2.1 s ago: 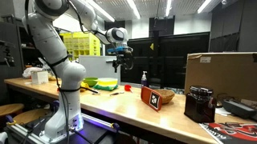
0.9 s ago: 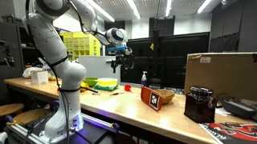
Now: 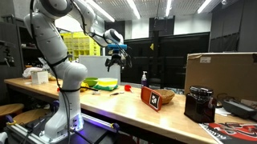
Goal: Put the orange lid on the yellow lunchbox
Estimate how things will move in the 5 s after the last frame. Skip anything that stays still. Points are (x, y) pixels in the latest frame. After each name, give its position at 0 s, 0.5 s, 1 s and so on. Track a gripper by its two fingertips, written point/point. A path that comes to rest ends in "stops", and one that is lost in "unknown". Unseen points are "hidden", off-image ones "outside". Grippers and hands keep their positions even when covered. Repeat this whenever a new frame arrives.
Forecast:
gripper: (121, 72)/(109, 71) (121, 72)/(109, 71) (121, 72)/(109, 71) (121, 72)/(109, 71) (121, 72)/(109, 71) (121, 72)/(109, 71) (124, 73)/(113, 72) (141, 72)/(130, 73) (147, 73)/(136, 74) (146, 75)/(136, 76) (147, 77)/(138, 79)

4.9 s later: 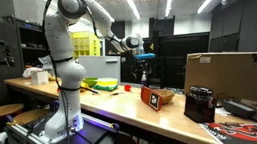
orange lid with marker tag: (151, 98) (151, 98) (151, 98) (151, 98) (151, 98) (151, 98) (150, 96) (144, 88) (130, 76) (116, 70) (112, 69)
gripper: (147, 77)/(137, 79) (149, 80)/(139, 81) (150, 84)/(140, 85) (150, 86)/(140, 87) (150, 89)/(141, 89) (148, 90)/(145, 90) (147, 88)/(146, 88) (141, 81)/(140, 81) (128, 70)/(127, 69) (115, 65)/(114, 65) (111, 64)/(109, 64)

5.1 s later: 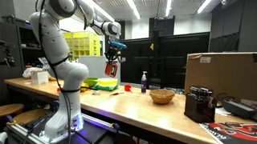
orange lid with marker tag: (111, 70) (112, 70) (112, 71) (112, 71) (112, 71) (112, 71) (112, 71) (112, 71) (112, 71) (111, 73) (106, 74)

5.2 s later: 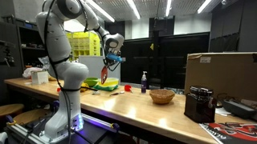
orange lid with marker tag: (104, 75) (104, 75) (104, 75) (102, 70) (101, 69) (101, 72) (103, 74) (103, 73) (102, 72) (102, 72) (103, 74)
gripper: (107, 68)/(106, 67) (106, 68)/(106, 68) (106, 68)/(106, 68) (107, 65)/(106, 64) (108, 63)/(107, 62) (108, 69)/(108, 68) (111, 72)/(111, 71) stops

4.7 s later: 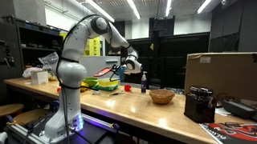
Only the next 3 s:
orange lid with marker tag: (102, 72) (103, 75) (101, 79) stops
gripper: (110, 70)/(110, 70) (110, 71)/(110, 69) (111, 73)/(109, 68) (113, 76)/(110, 69) (115, 73)/(110, 69) (110, 63)/(103, 60) (116, 63)/(108, 62)

